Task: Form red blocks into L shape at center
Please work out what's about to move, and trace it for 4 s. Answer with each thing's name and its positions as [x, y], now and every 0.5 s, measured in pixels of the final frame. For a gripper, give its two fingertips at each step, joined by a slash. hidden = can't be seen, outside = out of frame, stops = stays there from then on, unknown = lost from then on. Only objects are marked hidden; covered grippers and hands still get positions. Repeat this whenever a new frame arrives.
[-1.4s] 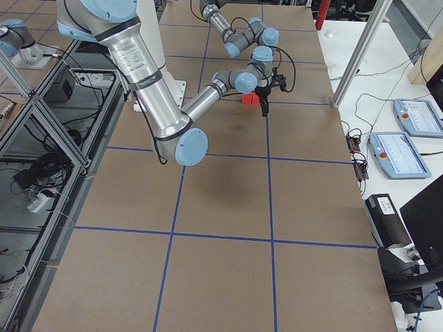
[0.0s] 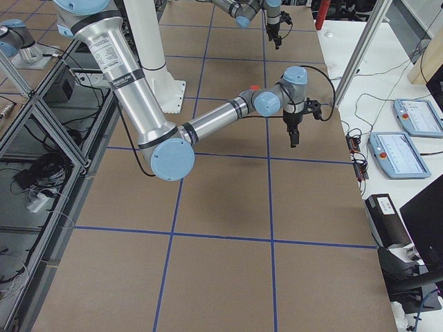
robot's left gripper: [270, 42]/[276, 50] [268, 17]/[269, 26] outside/[259, 7] outside/[251, 1] outside outside stops
robot's right gripper: [289, 131]/[293, 145] [291, 159]/[297, 177] [281, 180]/[286, 201] [270, 191]/[272, 214] [263, 193]/[263, 217] [263, 193]/[263, 216] [264, 196]/[264, 220] [255, 200]/[254, 224] [254, 200]/[253, 224]

